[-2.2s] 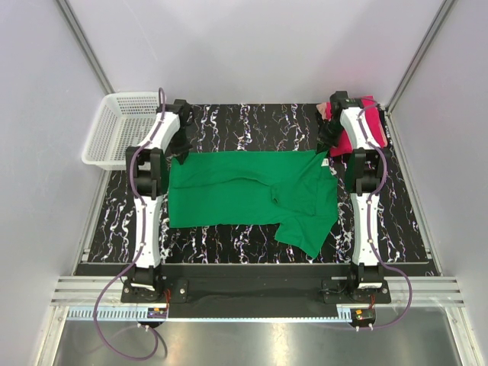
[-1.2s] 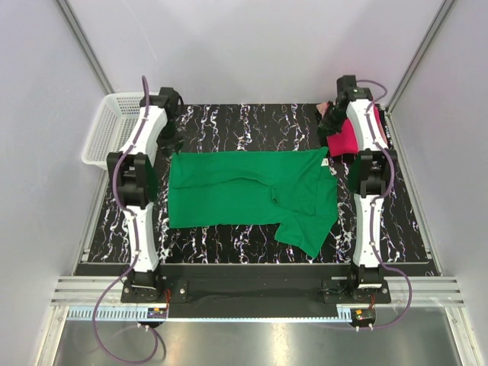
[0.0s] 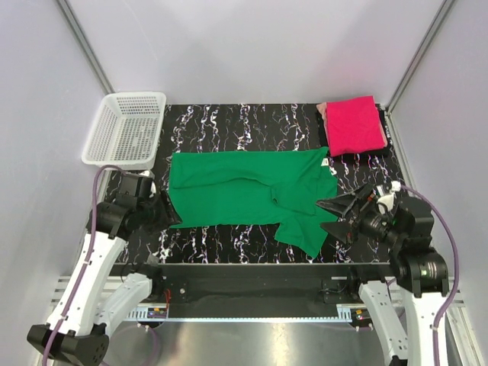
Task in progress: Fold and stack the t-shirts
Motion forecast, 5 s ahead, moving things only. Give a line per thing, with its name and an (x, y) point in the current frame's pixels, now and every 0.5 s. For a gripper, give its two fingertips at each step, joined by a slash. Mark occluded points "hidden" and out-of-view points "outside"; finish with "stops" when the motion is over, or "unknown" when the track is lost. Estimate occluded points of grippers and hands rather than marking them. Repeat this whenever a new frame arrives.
robot's left gripper: (168, 225)/(180, 219) (163, 224)/(175, 218) (161, 221)/(172, 214) (163, 217)/(173, 211) (166, 220)/(176, 213) (164, 232)/(174, 225) (163, 234)/(175, 228) stops
robot's right gripper: (317, 202)/(321, 222) (309, 184)/(309, 205) (304, 205)/(305, 225) (310, 207)/(328, 222) (299, 212)/(311, 229) (310, 237)/(332, 251) (305, 240)/(323, 258) (299, 239)/(317, 256) (301, 245)/(319, 262) (300, 246)/(318, 263) (299, 249)/(315, 264)

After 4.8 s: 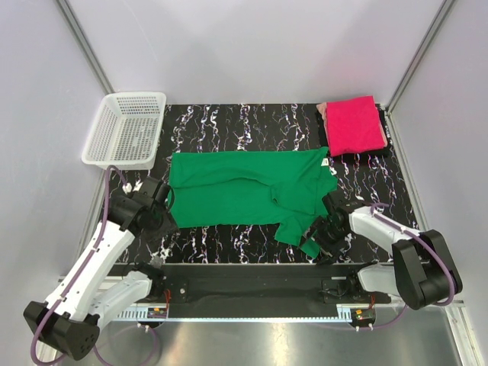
robot's right gripper: (299, 248)/(315, 264) (302, 252)/(314, 264) (306, 255)/(314, 262) (308, 246)/(308, 246) (307, 239)/(316, 246) (308, 249)/(320, 259) (307, 248)/(319, 258) (306, 246)/(317, 255) (307, 246)/(312, 250) (309, 248)/(309, 248) (310, 246)/(310, 246)

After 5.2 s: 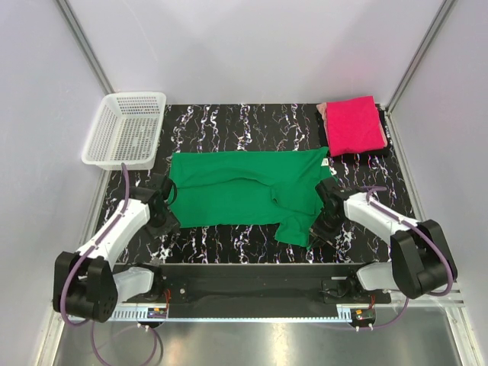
robot's left gripper: (162, 241)/(174, 233) (167, 237)/(178, 229) (169, 238)/(180, 230) (169, 233)/(180, 225) (168, 231)/(179, 223) (169, 229)/(179, 221) (170, 226)/(180, 218) (170, 227)/(181, 218) (172, 227)/(181, 221) (176, 223)/(176, 223) (173, 220)/(173, 220)
robot's right gripper: (310, 246)/(310, 246) (311, 247)/(311, 247) (312, 244)/(312, 244) (312, 243)/(312, 243) (311, 242)/(311, 242) (310, 242)/(310, 242) (308, 241)/(308, 241) (307, 241)/(307, 241) (307, 241)/(307, 241) (306, 238)/(306, 238) (308, 234)/(308, 234)

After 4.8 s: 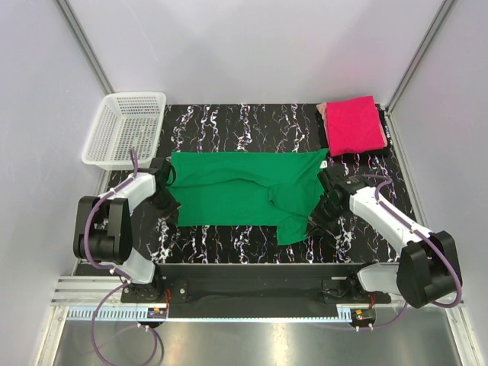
green t-shirt: (252, 191) (251, 189) (250, 185) (250, 182) (251, 179) (251, 177) stops
robot's left gripper: (175, 222)/(175, 222) (170, 214)/(170, 214) (169, 210)/(169, 210) (169, 204)/(169, 204) (169, 198)/(169, 198) (170, 191)/(170, 191) (171, 183)/(171, 183) (172, 180)/(172, 180) (174, 177)/(174, 177) (174, 177)/(174, 177) (175, 170)/(175, 170)
robot's right gripper: (307, 234)/(307, 234) (309, 229)/(309, 229) (321, 212)/(321, 212) (323, 203)/(323, 203) (322, 189)/(322, 189) (321, 180)/(321, 180) (320, 172)/(320, 172) (321, 170)/(321, 170) (323, 172)/(323, 172) (322, 169)/(322, 169) (320, 167)/(320, 167)

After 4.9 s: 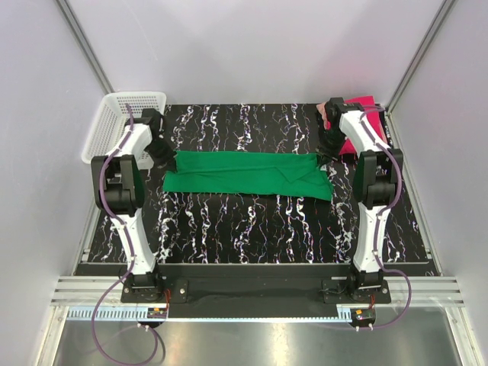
robot's left gripper: (175, 171)/(175, 171) (172, 173)/(183, 166) (169, 172)/(180, 165) (168, 170)/(178, 163) (182, 171)/(193, 165) (181, 173)/(192, 168) (180, 175)/(191, 169) stops
robot's right gripper: (321, 167)/(321, 167) (320, 166)/(324, 168) (323, 153)/(327, 155) (322, 136)/(326, 138) (320, 158)/(324, 161) (312, 166)/(318, 169) (303, 172)/(311, 176) (299, 172)/(306, 177) (295, 172)/(303, 177) (291, 164)/(299, 169) (291, 161)/(298, 166)

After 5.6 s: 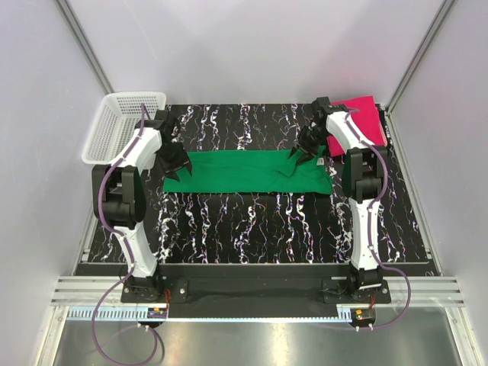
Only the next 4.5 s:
robot's right gripper: (289, 159)/(296, 164) (292, 164)/(292, 164) (291, 155)/(291, 155) (286, 153)/(286, 153) (282, 149)/(282, 149) (280, 147)/(283, 150) (287, 149)/(292, 152) (291, 164)/(297, 167) (289, 162)/(295, 166) (288, 159)/(295, 162)

